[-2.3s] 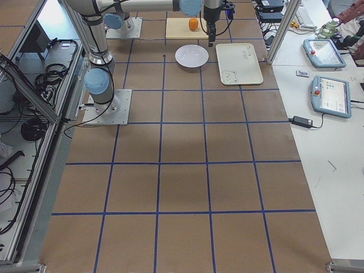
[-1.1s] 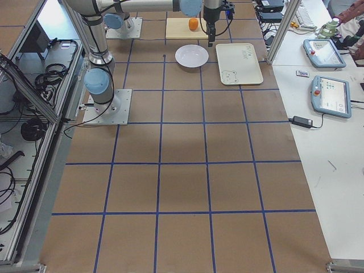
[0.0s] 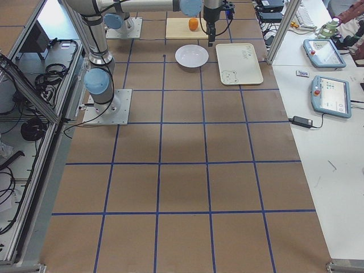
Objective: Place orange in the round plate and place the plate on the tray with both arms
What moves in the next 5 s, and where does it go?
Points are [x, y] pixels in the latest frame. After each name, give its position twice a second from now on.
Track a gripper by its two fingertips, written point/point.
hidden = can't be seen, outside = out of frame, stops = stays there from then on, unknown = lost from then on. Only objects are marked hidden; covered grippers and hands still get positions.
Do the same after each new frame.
orange: [193, 24] [193, 24] [193, 24] [193, 24] [193, 24] [193, 24] [194, 25] [197, 27] [198, 35] [198, 45] [197, 55]
robot's left gripper: outside outside outside outside/[195, 2] [195, 9]/[195, 17] [194, 19]/[194, 26] [195, 20]/[194, 26] [198, 21]/[200, 27] [195, 37]/[201, 42] [195, 52]/[203, 56] [198, 47]/[207, 52]
robot's right gripper: [209, 35]/[210, 46] [209, 35]/[210, 46] [209, 36]/[210, 47] [209, 35]/[210, 47] [209, 35]/[210, 47] [209, 35]/[210, 47] [209, 36]/[210, 47] [209, 36]/[210, 47] [208, 35]/[210, 46] [206, 31]/[207, 41] [205, 20]/[206, 30]

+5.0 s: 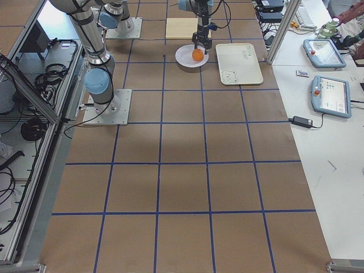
robot's left gripper: [197, 49]/[206, 53] [204, 22]/[212, 27] outside outside outside outside stops
robot's right gripper: [205, 21]/[206, 32] [205, 23]/[206, 34] [210, 37]/[211, 48] [199, 50]/[199, 63] [190, 61]/[189, 74] [188, 56]/[186, 69] [190, 54]/[187, 68] [196, 54]/[192, 67] [195, 56]/[192, 69] [194, 58]/[192, 69] [193, 62]/[192, 67]

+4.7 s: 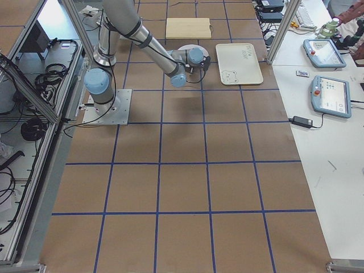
orange: hidden [200, 53] [201, 52] [213, 49] [231, 48] [245, 48] [246, 56] hidden hidden hidden hidden
white round plate: [192, 56] [193, 54] [195, 52] [206, 50] [224, 48] [238, 48] [239, 57] [239, 58] stops
robot's right gripper: [194, 59]/[192, 69] [193, 63]/[192, 65] [194, 62]/[194, 63] [204, 57]/[204, 58] [226, 52]/[226, 54] [239, 58]/[239, 59] [239, 65]/[239, 66] [241, 64]/[239, 72] [244, 62]/[242, 75] [230, 55]/[231, 67] [208, 33]/[211, 44]

